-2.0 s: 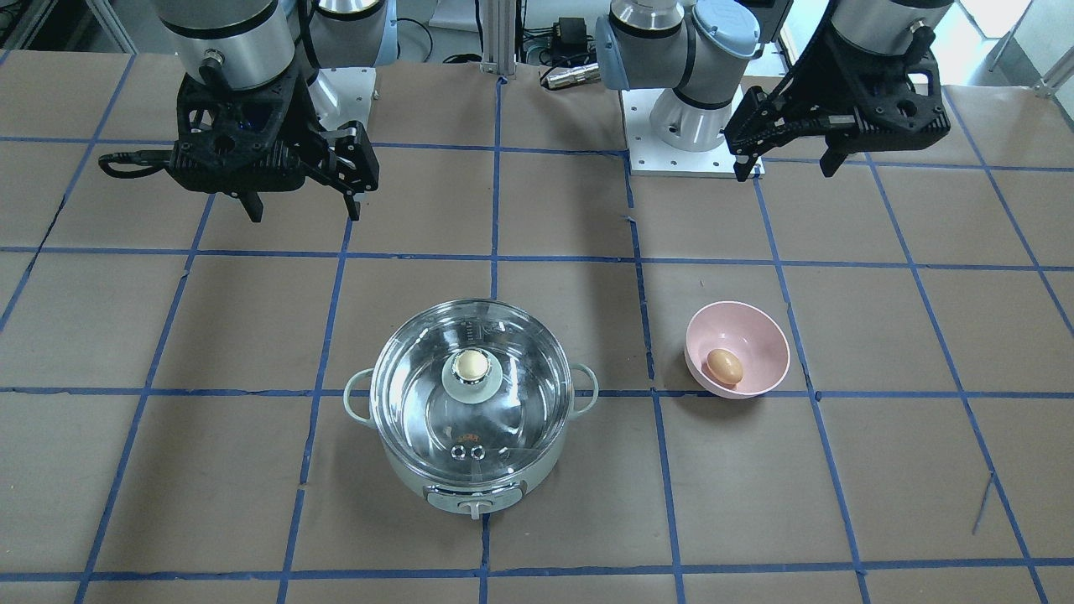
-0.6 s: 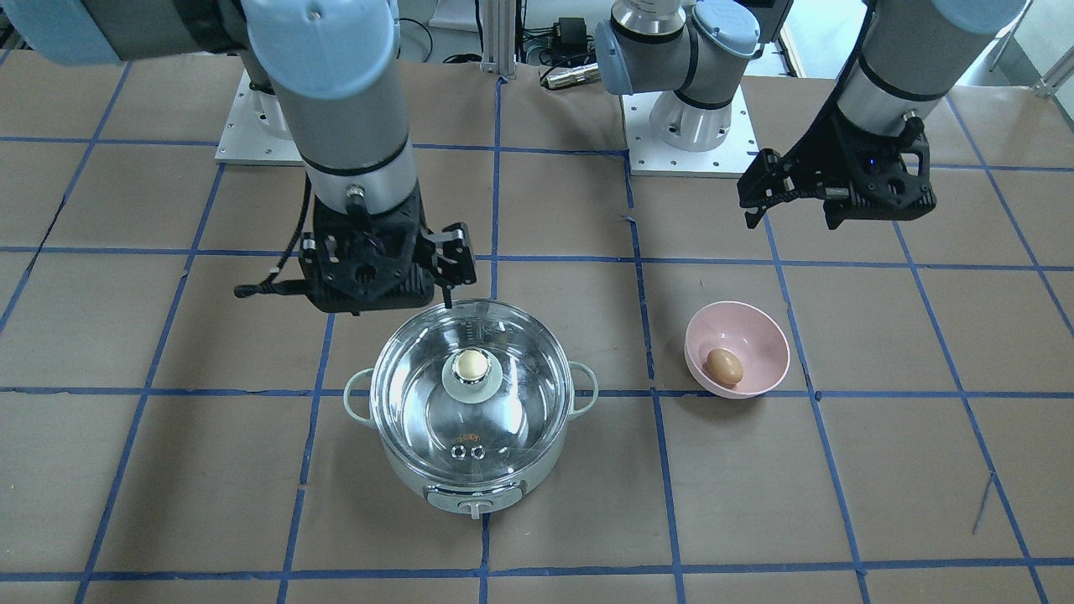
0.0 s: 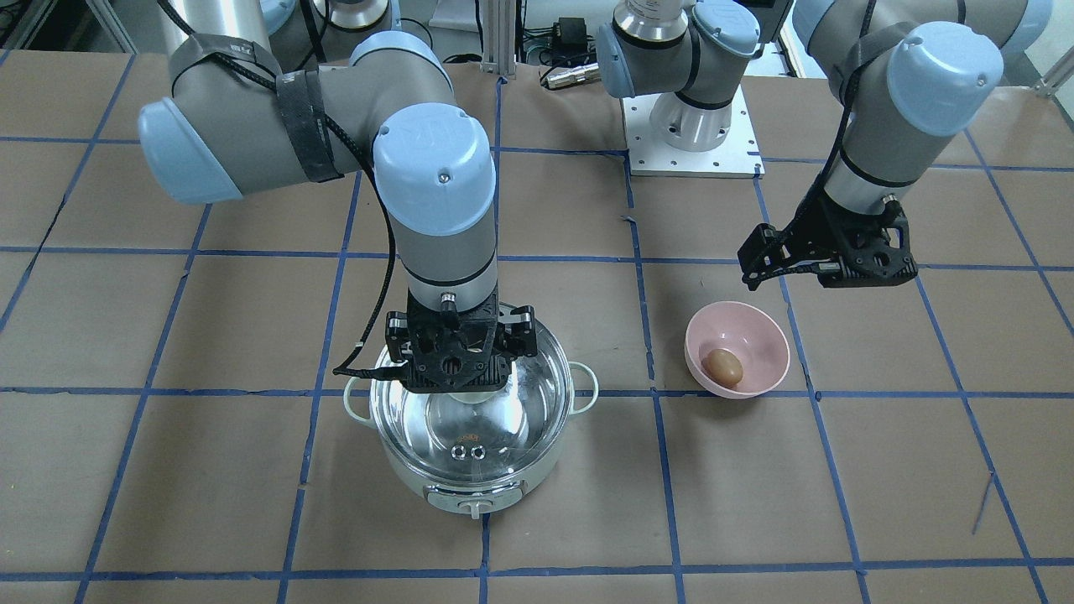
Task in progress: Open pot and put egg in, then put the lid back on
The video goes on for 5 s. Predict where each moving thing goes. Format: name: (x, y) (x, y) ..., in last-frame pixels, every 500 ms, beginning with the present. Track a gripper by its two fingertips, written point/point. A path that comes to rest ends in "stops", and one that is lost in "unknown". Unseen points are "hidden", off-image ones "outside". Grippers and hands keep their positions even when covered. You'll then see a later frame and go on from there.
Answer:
glass pot lid: (472, 386) (472, 386) (472, 386) (451, 367) (365, 314) (235, 247) (227, 226) stops
robot's left gripper: (818, 282)/(751, 285) (815, 301)/(755, 316) (797, 314)/(749, 343) (781, 318)/(745, 359) (768, 330)/(740, 374) (762, 335)/(734, 377) (763, 336)/(733, 377) (766, 338)/(731, 374) (760, 333)/(720, 366) stops
robot's right gripper: (503, 372)/(428, 375) (502, 382)/(434, 384) (490, 385)/(449, 386) (488, 377)/(446, 379) (381, 299)/(331, 299) (244, 226)/(194, 225) (240, 212)/(191, 211) stops

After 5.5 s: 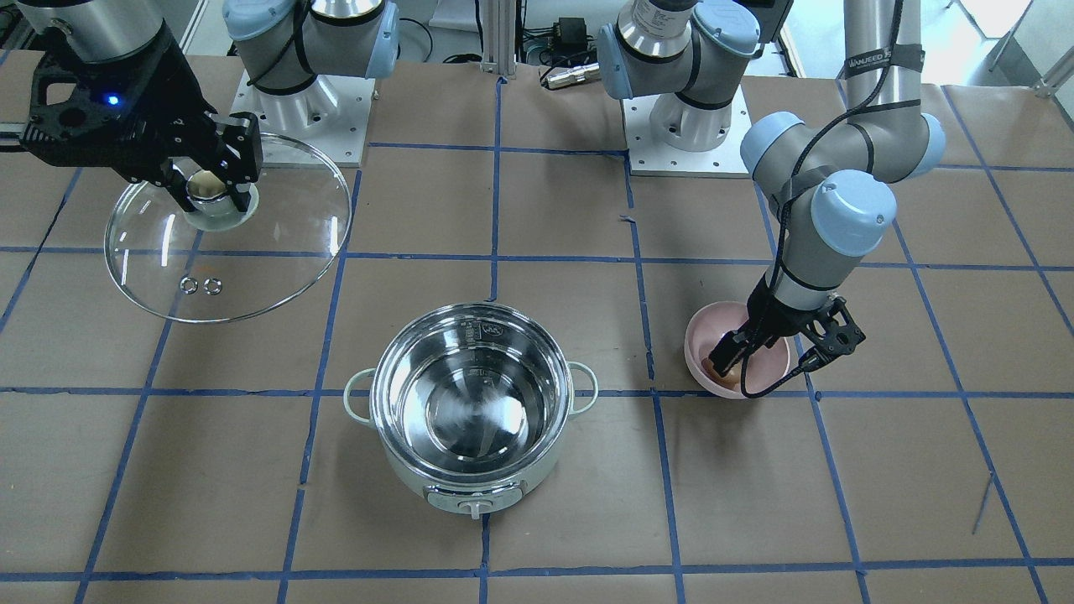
brown egg: (723, 366) (723, 366) (723, 366) (723, 366) (723, 366) (724, 366) (725, 366) (731, 363) (721, 362) (687, 365) (652, 368)
robot's left gripper: (761, 345)/(719, 372) (761, 352)/(719, 378) (759, 357)/(718, 383) (753, 354)/(713, 381) (748, 354)/(710, 380) (742, 358)/(712, 379) (736, 362)/(715, 376) (740, 363)/(720, 376) (751, 356)/(730, 370) (734, 353)/(711, 369) (679, 358)/(651, 373)

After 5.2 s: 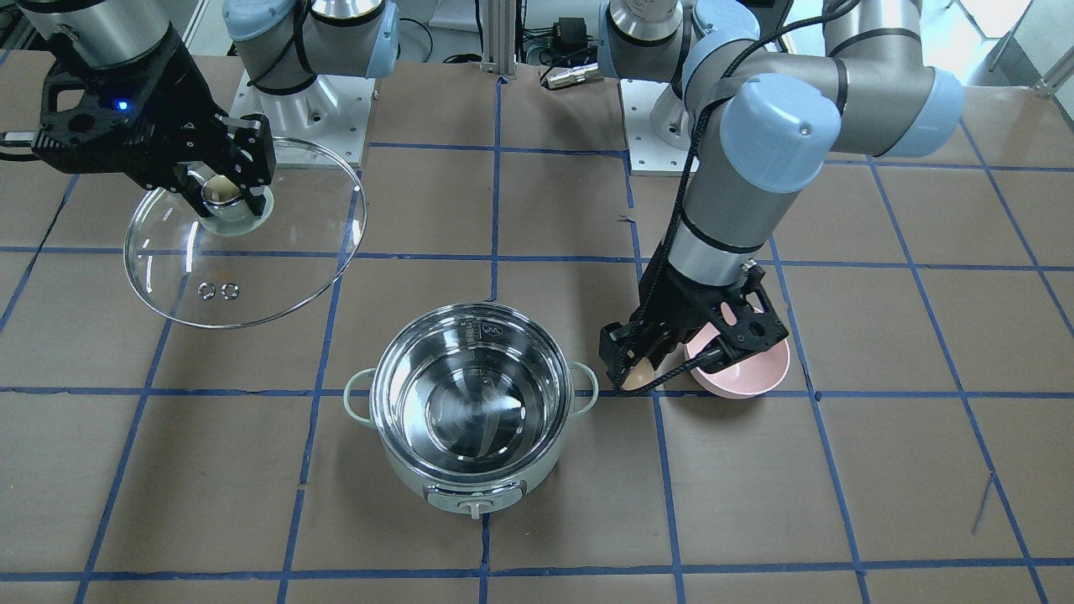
glass pot lid: (245, 232) (246, 232) (246, 232) (248, 236) (250, 247) (268, 265) (344, 314) (421, 362) (468, 393) stops
brown egg: (638, 369) (591, 386) (545, 402) (520, 417) (518, 431) stops
robot's left gripper: (645, 368)/(614, 381) (572, 393)/(537, 399) (535, 406)/(499, 407) (532, 422)/(496, 421) (537, 424)/(495, 422) (587, 412)/(521, 410) (750, 299)/(683, 304) (796, 190)/(728, 196) (803, 187)/(732, 190) (815, 181)/(740, 183) (819, 176)/(740, 174)
robot's right gripper: (256, 214)/(208, 216) (258, 214)/(210, 215) (257, 215)/(209, 217) (259, 216)/(211, 218) (260, 217)/(211, 219) (269, 254)/(220, 256) (370, 319)/(323, 321) (473, 369)/(430, 370) (486, 388)/(445, 390) stops

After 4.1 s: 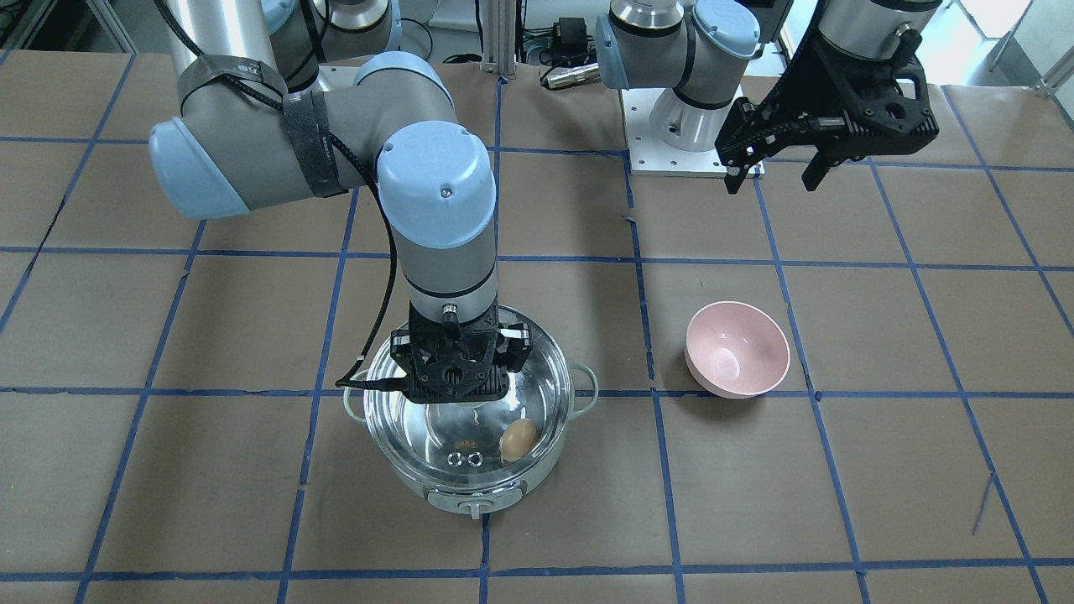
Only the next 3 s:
robot's left gripper: (803, 186)/(732, 189) (818, 179)/(742, 180) stops
robot's right gripper: (487, 388)/(446, 390) (492, 386)/(451, 388) (491, 383)/(451, 385) (492, 384)/(452, 387) (501, 376)/(430, 380) (439, 290)/(348, 292) (322, 222)/(231, 218)

